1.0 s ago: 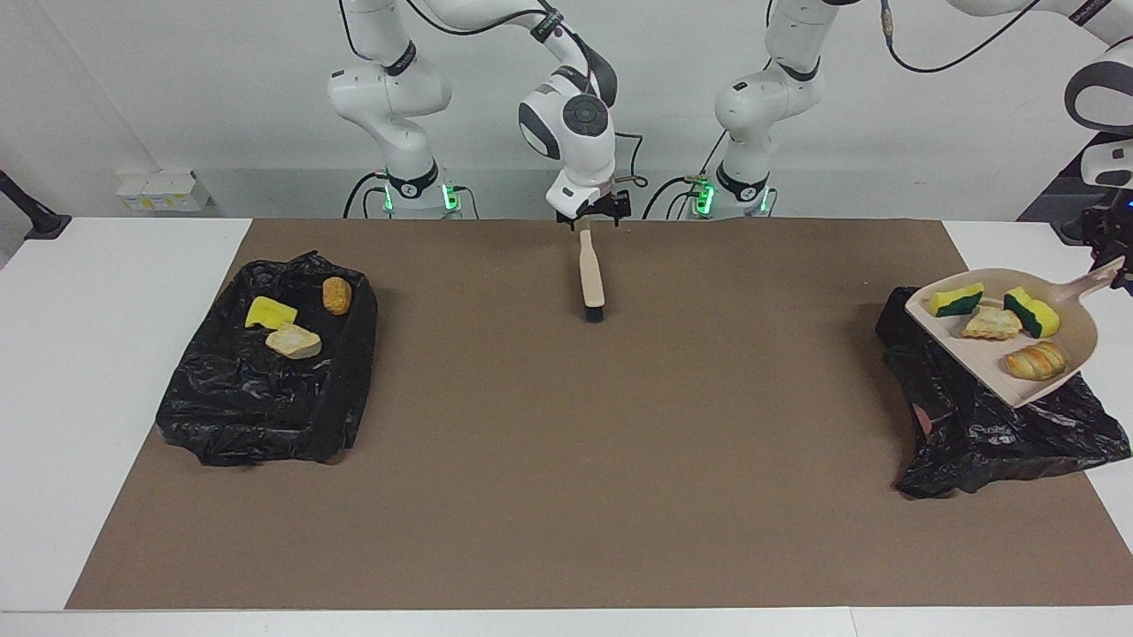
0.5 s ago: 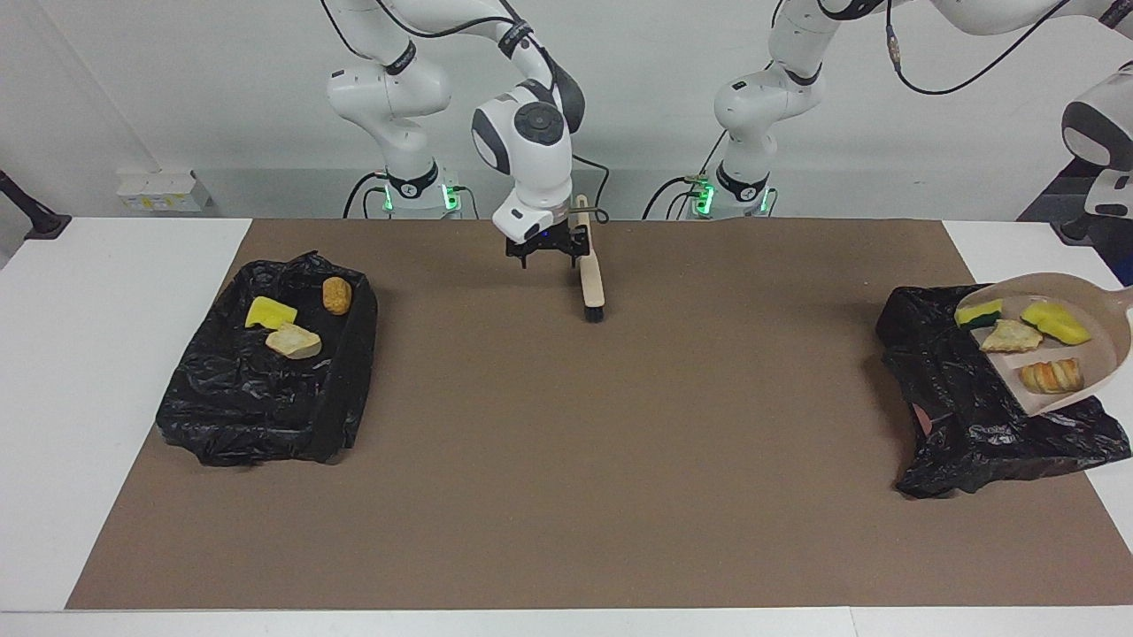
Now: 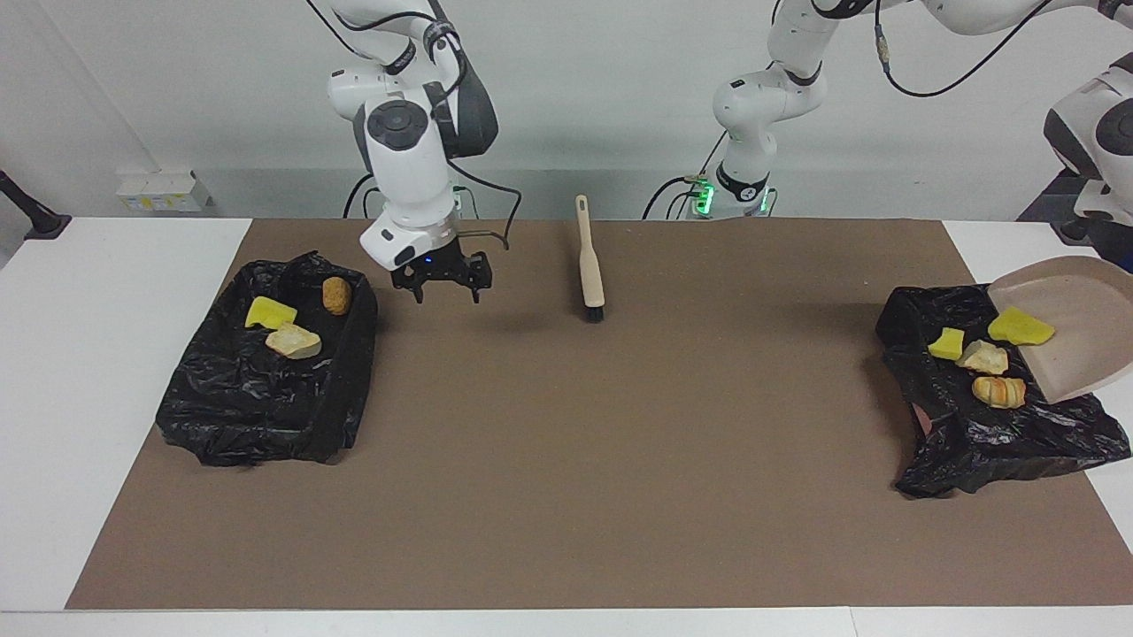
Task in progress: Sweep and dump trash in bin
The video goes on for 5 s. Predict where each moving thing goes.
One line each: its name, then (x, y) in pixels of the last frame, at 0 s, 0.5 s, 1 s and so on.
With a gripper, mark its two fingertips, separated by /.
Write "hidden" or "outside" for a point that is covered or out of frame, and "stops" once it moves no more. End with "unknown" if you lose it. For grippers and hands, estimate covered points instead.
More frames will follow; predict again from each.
beige dustpan: (1073, 324) (1074, 304) (996, 340) (841, 404) (723, 437) (658, 446) (617, 456) stops
robot's left gripper: outside outside (1107, 258)/(1126, 271) (890, 315)/(909, 324) (725, 342)/(743, 346) (636, 356)/(653, 357) (603, 373)/(620, 373) (595, 377)/(616, 377) (600, 373)/(651, 371) (739, 307)/(797, 309) (848, 216)/(913, 221)
robot's right gripper: (417, 300)/(470, 300) (305, 273)/(364, 273) (249, 204)/(314, 202) stops

